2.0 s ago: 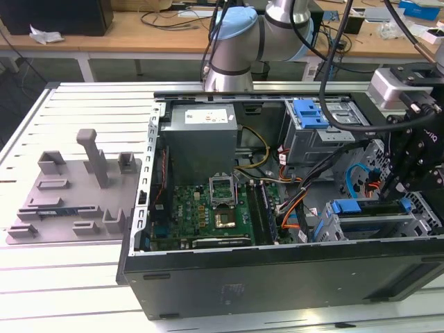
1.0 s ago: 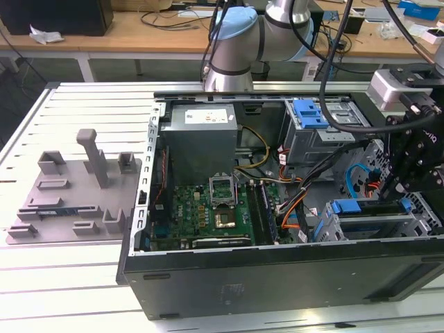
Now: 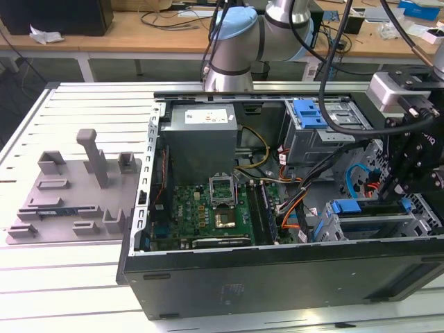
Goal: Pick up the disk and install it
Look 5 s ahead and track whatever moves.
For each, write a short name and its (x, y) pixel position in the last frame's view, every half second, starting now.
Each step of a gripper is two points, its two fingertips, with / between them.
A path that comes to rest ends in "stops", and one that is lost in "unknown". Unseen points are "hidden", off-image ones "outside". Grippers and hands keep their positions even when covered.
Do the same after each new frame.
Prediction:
gripper: (387, 192)/(389, 196) (386, 193)/(388, 197) (386, 194)/(388, 198) (385, 195)/(387, 198) (385, 195)/(387, 199) (384, 196)/(386, 200) (385, 194)/(388, 198) (387, 179)/(398, 196) (391, 169)/(404, 185) stops

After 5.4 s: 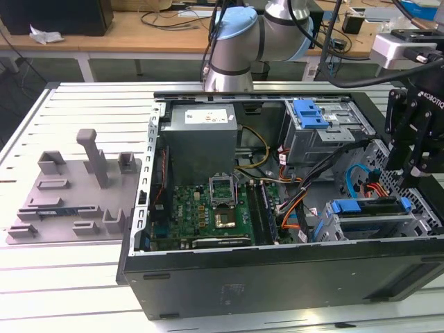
gripper: (392, 169)/(405, 184) (392, 169)/(405, 184) (389, 164)/(402, 178) (384, 165)/(396, 178) (376, 167)/(388, 180) (371, 167)/(383, 181) (370, 168)/(380, 182) stops

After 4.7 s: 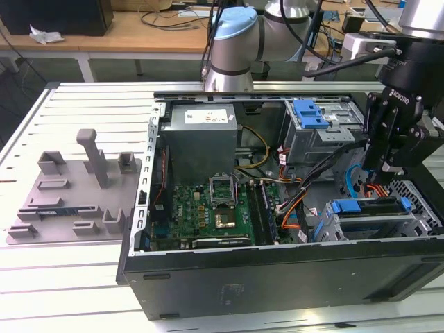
gripper: (369, 169)/(379, 182) (369, 169)/(379, 182) (369, 169)/(378, 182) (372, 175)/(374, 177) (372, 175)/(374, 177) (373, 176)/(375, 178) (374, 179)/(376, 181) (378, 183)/(379, 186) (379, 187)/(381, 189) (379, 190)/(381, 193) (379, 191)/(381, 194)

